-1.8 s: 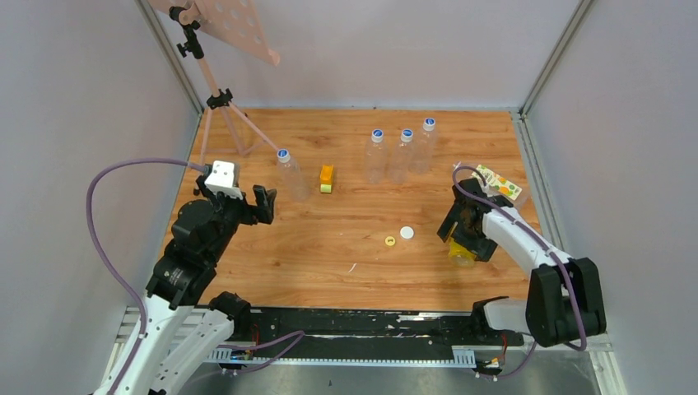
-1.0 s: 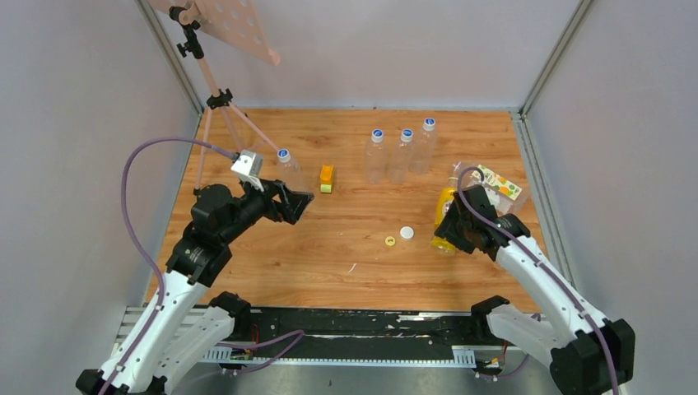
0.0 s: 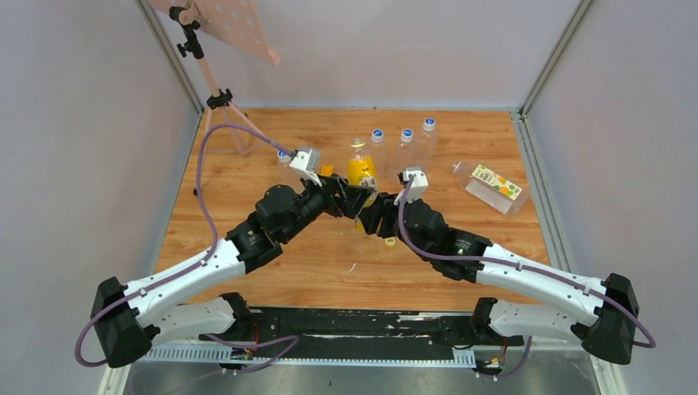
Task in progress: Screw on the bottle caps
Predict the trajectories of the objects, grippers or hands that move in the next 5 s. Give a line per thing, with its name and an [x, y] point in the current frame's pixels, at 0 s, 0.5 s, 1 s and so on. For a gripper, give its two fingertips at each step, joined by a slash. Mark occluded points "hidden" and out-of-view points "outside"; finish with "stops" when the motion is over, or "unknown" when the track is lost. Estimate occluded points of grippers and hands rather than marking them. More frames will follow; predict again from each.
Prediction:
yellow juice bottle: [363, 185] [356, 181] [337, 187] [316, 193] [306, 195] [306, 201] [308, 205] [316, 210] [330, 212] [336, 217] [335, 223]
yellow bottle cap: [389, 240] [389, 240] [389, 240] [389, 240] hidden hidden [389, 240] [387, 233] [382, 211] [378, 205] [375, 213]
robot's left gripper: [348, 180]/[372, 187] [351, 184]/[370, 185] [332, 183]/[351, 185] [306, 187]/[325, 196] [299, 191]/[316, 206] [300, 202]/[314, 219] [301, 203]/[314, 221] [311, 209]/[323, 228] [326, 205]/[332, 226] [328, 212]/[330, 234] [333, 216]/[333, 238]
robot's right gripper: [360, 211]/[375, 209] [353, 210]/[370, 207] [346, 214]/[377, 207] [365, 227]/[395, 222] [378, 243]/[399, 242] [383, 242]/[400, 242] [384, 240]/[396, 240] [383, 229]/[392, 228] [380, 203]/[385, 195] [376, 211]/[378, 199] [374, 218]/[374, 206]

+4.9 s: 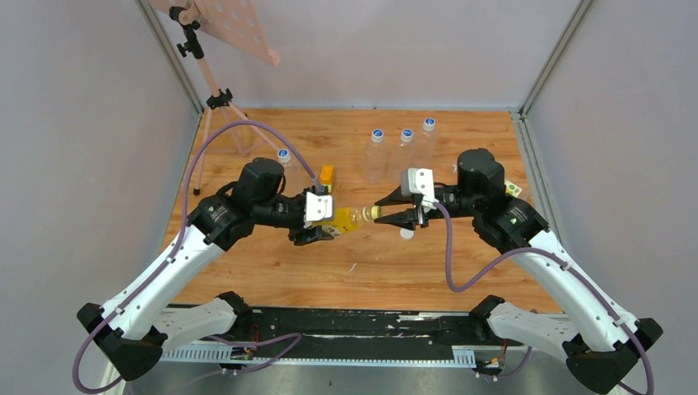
yellow juice bottle: [336, 223] [329, 230] [323, 235] [319, 240] [315, 242] [317, 239] [319, 234] [317, 229] [322, 224] [329, 220] [337, 218]
yellow bottle cap: [375, 213] [371, 218] [367, 224] [361, 228] [356, 227] [354, 220] [353, 213] [352, 208] [354, 204] [360, 200] [367, 197]
robot's left gripper: [333, 215]/[333, 238] [331, 221]/[329, 243] [328, 227]/[325, 248] [324, 232]/[321, 253] [319, 234]/[317, 254] [322, 229]/[323, 250] [325, 220]/[329, 240] [322, 220]/[327, 239] [321, 214]/[326, 233] [329, 208]/[337, 226] [335, 204]/[345, 221]
robot's right gripper: [375, 217]/[375, 205] [372, 223]/[371, 211] [368, 229]/[366, 217] [362, 234]/[359, 222] [355, 233]/[352, 222] [354, 226]/[352, 216] [350, 213]/[350, 204] [351, 212]/[351, 203] [349, 204]/[353, 199] [355, 197]/[362, 199] [361, 190]/[370, 194]

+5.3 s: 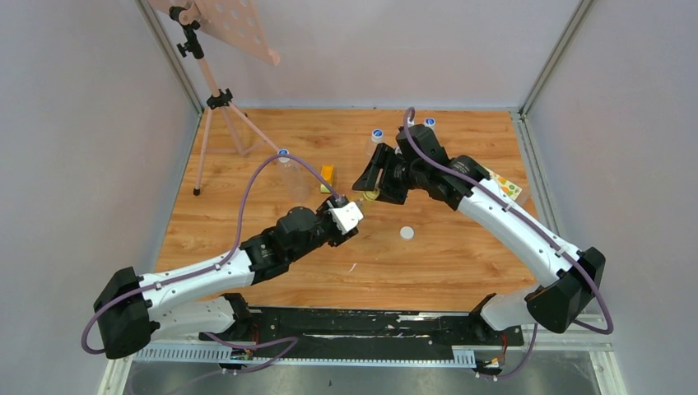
yellow juice bottle: [342, 218] [354, 222] [360, 226] [363, 229] [363, 228] [362, 226] [361, 224] [359, 222] [356, 214] [356, 192] [357, 196]
yellow bottle cap: [371, 195] [373, 193] [373, 194] [378, 198] [378, 197] [378, 193] [378, 189] [375, 186] [369, 180] [362, 162] [361, 164]
robot's left gripper: [348, 205]/[358, 221] [355, 213]/[365, 229] [363, 220]/[368, 237] [366, 222]/[368, 240] [366, 222]/[367, 240] [366, 221]/[368, 239] [364, 216]/[368, 233] [359, 212]/[366, 227] [356, 207]/[364, 223] [353, 178]/[365, 194] [351, 178]/[362, 193]
robot's right gripper: [355, 186]/[372, 195] [363, 170]/[387, 174] [388, 190]/[396, 167] [385, 200]/[383, 179] [384, 199]/[381, 184] [383, 198]/[381, 187] [382, 194]/[381, 185] [378, 188]/[378, 179] [370, 187]/[372, 181] [366, 198]/[367, 198] [373, 199]/[391, 188]

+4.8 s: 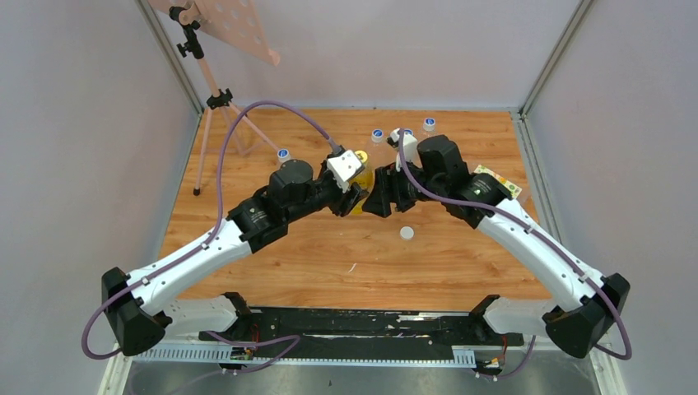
yellow juice bottle: [358, 187] [356, 215] [359, 226] [360, 227] [359, 223] [346, 208] [349, 206] [360, 223] [365, 227] [366, 224] [365, 216]
yellow bottle cap: [361, 156] [361, 180] [366, 192] [367, 193] [366, 188] [363, 177] hidden [368, 193] [368, 194] [370, 190] [366, 182]
robot's left gripper: [355, 175]/[367, 191] [356, 207]/[361, 224] [363, 219]/[362, 238] [363, 220]/[362, 238] [362, 214]/[363, 232] [344, 197]/[355, 211] [339, 190]/[352, 202] [361, 214]/[365, 231] [367, 219]/[368, 237] [366, 215]/[369, 232] [363, 204]/[368, 221]
robot's right gripper: [364, 206]/[380, 198] [383, 194]/[395, 173] [372, 199]/[372, 174] [369, 198]/[366, 179] [367, 192]/[366, 182] [356, 175]/[364, 170] [367, 182]/[386, 171] [372, 200]/[376, 175] [371, 207]/[366, 181] [373, 209]/[366, 184] [381, 218]/[375, 192]

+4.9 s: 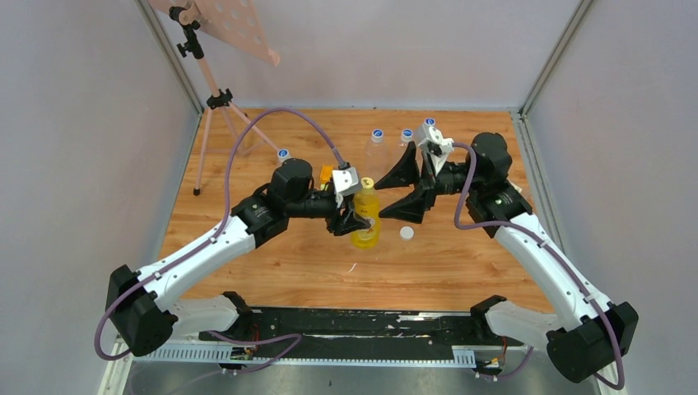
yellow juice bottle: [365, 216] [364, 215] [365, 217] [365, 219] [354, 203] [352, 203] [358, 211] [362, 219] [360, 220] [355, 208] [350, 203]
yellow bottle cap: [366, 182] [365, 180] [366, 182] [366, 183] [362, 168] [358, 167] [364, 174] [371, 183] [369, 183] [365, 169] hidden
robot's left gripper: [365, 207]/[369, 224] [363, 206]/[368, 223] [368, 212]/[370, 230] [367, 212]/[369, 229] [350, 189]/[361, 204] [344, 193]/[358, 210] [340, 186]/[354, 215] [360, 193]/[363, 225] [371, 205]/[369, 224] [357, 192]/[371, 208] [343, 189]/[363, 202]
robot's right gripper: [378, 212]/[374, 186] [377, 203]/[378, 177] [368, 190]/[366, 169] [362, 188]/[360, 179] [349, 167]/[356, 160] [349, 170]/[357, 164] [360, 173]/[366, 165] [365, 188]/[368, 178] [363, 188]/[364, 178] [358, 172]/[366, 167] [359, 174]/[373, 172]

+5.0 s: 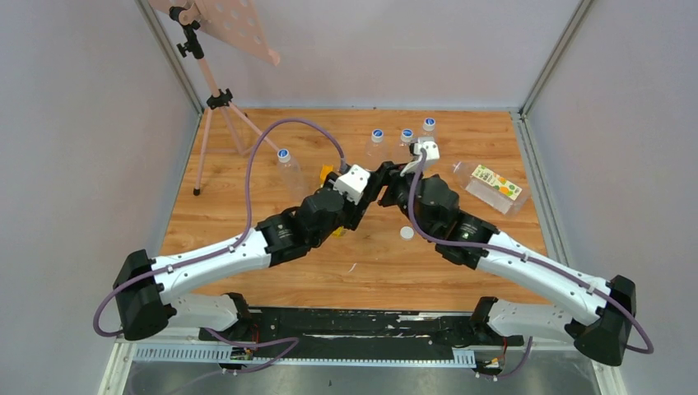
yellow juice bottle: [350, 203] [351, 217] [357, 229] [359, 230] [361, 226] [357, 206] [338, 209] [342, 205] [345, 190] [351, 186] [356, 184]
yellow bottle cap: hidden [362, 185] [364, 198] [367, 199] [366, 194] hidden [364, 168] [363, 164] [352, 144] stops
robot's left gripper: [343, 188]/[363, 201] [356, 201]/[363, 220] [368, 213]/[364, 236] [370, 215]/[366, 237] [371, 211]/[370, 233] [356, 190]/[369, 208] [337, 188]/[356, 202] [342, 184]/[361, 197] [340, 170]/[358, 180] [355, 167]/[371, 178] [331, 149]/[360, 163]
robot's right gripper: [359, 174]/[378, 171] [378, 200]/[385, 174] [379, 214]/[372, 190] [372, 210]/[365, 190] [366, 200]/[362, 189] [351, 181]/[355, 172] [370, 170]/[379, 167] [373, 174]/[393, 170] [358, 202]/[380, 187] [344, 213]/[358, 199] [347, 210]/[359, 196]

